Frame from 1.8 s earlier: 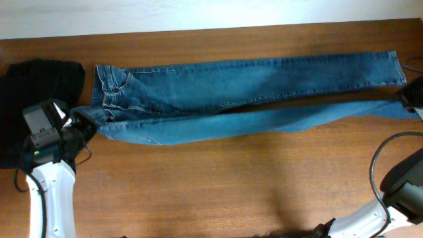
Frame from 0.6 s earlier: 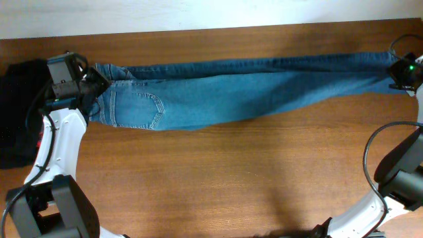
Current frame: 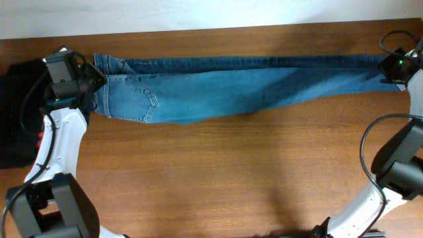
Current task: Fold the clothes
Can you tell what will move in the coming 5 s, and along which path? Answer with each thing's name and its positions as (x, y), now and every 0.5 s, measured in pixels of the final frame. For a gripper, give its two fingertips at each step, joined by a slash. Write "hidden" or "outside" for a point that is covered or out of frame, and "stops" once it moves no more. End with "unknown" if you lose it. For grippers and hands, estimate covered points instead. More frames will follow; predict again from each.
robot's left gripper: (89, 75)/(90, 74) (90, 75)/(91, 75) (90, 73)/(91, 72) (90, 70)/(91, 70) (91, 69)/(91, 68) (89, 64)/(90, 63) (65, 61)/(94, 48) (107, 52)/(140, 49) (132, 72)/(134, 72) (141, 88)/(141, 88) (142, 74)/(142, 74)
robot's right gripper: (387, 67)/(387, 67) (380, 63)/(381, 64) (377, 56)/(377, 56) (369, 59)/(369, 59) (365, 55)/(365, 55) (362, 50)/(365, 51) (354, 45)/(378, 57) (347, 43)/(371, 51) (339, 63)/(339, 64) (334, 64)/(335, 64) (327, 73)/(328, 73)

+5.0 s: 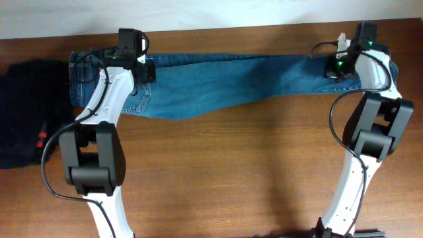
blue jeans: (218, 81) (219, 81) (220, 81) (223, 83) (225, 83) (225, 83) (225, 83) (225, 84) (224, 92) (225, 108) (228, 121)
robot's left gripper: (142, 74)/(142, 74) (136, 71)/(136, 71) (129, 63)/(138, 62) (117, 69)/(133, 66) (130, 74)/(130, 74) (155, 44)/(155, 44) (164, 44)/(164, 44) (164, 52)/(164, 52) (162, 68)/(162, 68) (169, 85)/(169, 85) (173, 96)/(173, 96)
robot's right gripper: (327, 73)/(328, 73) (328, 75)/(328, 75) (333, 78)/(333, 78) (359, 86)/(360, 86) (348, 67)/(349, 67) (281, 42)/(281, 42) (274, 46)/(274, 46) (273, 58)/(273, 58) (271, 70)/(271, 70) (275, 86)/(275, 86) (281, 97)/(281, 97)

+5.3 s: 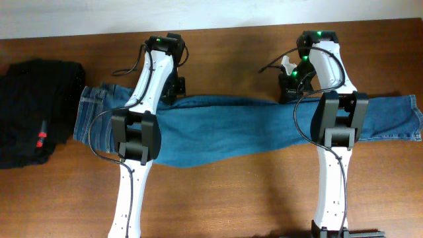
robot's left gripper: (171, 104)/(171, 104) (168, 66)/(168, 66) (175, 64)/(175, 64) (164, 79)/(165, 79) (139, 115)/(144, 115) (122, 104)/(127, 103) (127, 107)/(132, 106) (122, 107)/(127, 106) (124, 102)/(128, 102) (118, 94)/(124, 93) (103, 76)/(128, 72)
robot's right gripper: (281, 102)/(282, 102) (288, 74)/(289, 74) (295, 72)/(298, 73) (332, 99)/(335, 100) (324, 98)/(344, 102) (328, 95)/(329, 95) (320, 104)/(320, 104) (312, 108)/(312, 108) (324, 118)/(324, 118) (354, 120)/(362, 124) (355, 107)/(382, 120)

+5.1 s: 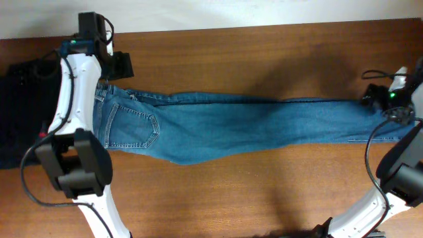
blue jeans: (227, 124) (227, 124) (227, 124) (227, 124) (227, 124) (227, 124) (223, 123) (218, 122) (208, 123) (195, 123) (192, 124)
robot's left gripper: (101, 77)/(128, 72) (103, 86)/(132, 79) (105, 88)/(133, 81) (105, 90)/(133, 82) (105, 91)/(133, 83) (103, 87)/(131, 79) (98, 77)/(127, 68) (94, 70)/(124, 61) (91, 71)/(123, 61) (84, 75)/(116, 64) (84, 76)/(116, 65)
robot's right gripper: (362, 103)/(390, 117) (409, 121)/outside (402, 125)/(420, 150) (402, 121)/(418, 146) (402, 122)/(413, 140) (404, 125)/(404, 126) (417, 92)/(417, 92) (329, 77)/(329, 77) (272, 88)/(273, 88) (232, 94)/(233, 93) (208, 104)/(208, 104)

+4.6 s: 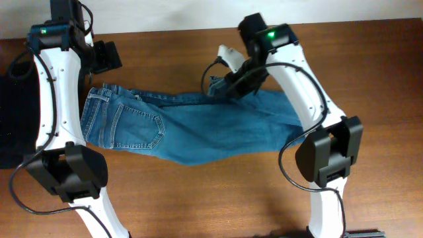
robot's left gripper: (84, 75)/(116, 64) (84, 76)/(117, 65) (84, 76)/(117, 65) (84, 75)/(117, 64) (120, 79)/(147, 70) (177, 102)/(206, 104) (194, 128)/(219, 125) (195, 130)/(220, 124) (193, 127)/(218, 122) (197, 129)/(220, 125) (207, 128)/(215, 127)
robot's right gripper: (227, 96)/(227, 95) (207, 105)/(207, 105) (212, 126)/(215, 124) (197, 130)/(215, 118) (228, 98)/(253, 91) (272, 88)/(301, 88) (280, 91)/(309, 91) stops

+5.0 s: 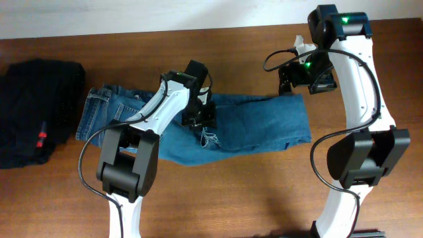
robot's left gripper: (207, 128)/(215, 127) (198, 117)/(204, 117) (192, 113)/(199, 112) (192, 109)/(200, 109) (209, 130)/(209, 130) (205, 136)/(205, 136) (206, 135)/(206, 135) (213, 109)/(215, 110) (210, 102)/(213, 103) (208, 112)/(211, 112) (188, 82)/(203, 84)
robot's right gripper: (280, 93)/(309, 92) (280, 93)/(309, 92) (280, 93)/(309, 92) (280, 94)/(309, 92) (278, 101)/(306, 100) (284, 117)/(294, 116) (278, 134)/(289, 134) (279, 124)/(290, 124) (278, 103)/(289, 103) (279, 106)/(292, 105) (273, 111)/(298, 111)

